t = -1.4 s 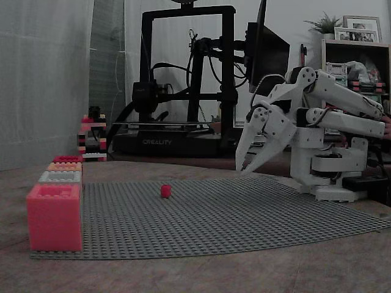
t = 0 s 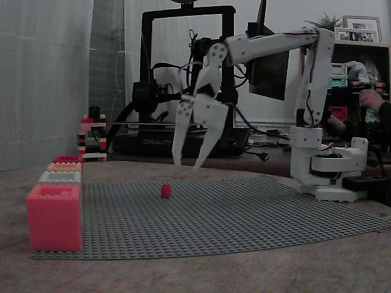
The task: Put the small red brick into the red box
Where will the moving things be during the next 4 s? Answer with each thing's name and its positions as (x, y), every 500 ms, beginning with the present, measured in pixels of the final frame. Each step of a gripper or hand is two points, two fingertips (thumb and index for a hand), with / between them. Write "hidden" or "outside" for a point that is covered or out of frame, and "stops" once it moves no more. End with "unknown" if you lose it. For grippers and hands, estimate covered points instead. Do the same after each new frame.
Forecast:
small red brick: (166, 191) (166, 191) (166, 191) (121, 157) hidden hidden hidden hidden hidden
human hand on the right: (362, 103)/(360, 94) (359, 103)/(357, 94) (357, 104)/(356, 95) (353, 105)/(352, 96) (351, 106)/(350, 97) (350, 107)/(349, 98) (360, 113)/(359, 105) (377, 123)/(375, 116) (387, 128)/(385, 122)
gripper: (192, 172)/(181, 169) (176, 186)/(166, 184) (172, 192)/(163, 190) (143, 174)/(139, 172) (84, 154)/(82, 151) (72, 154)/(68, 149) (83, 140)/(82, 138) (205, 162)/(205, 162) (238, 173)/(238, 173)

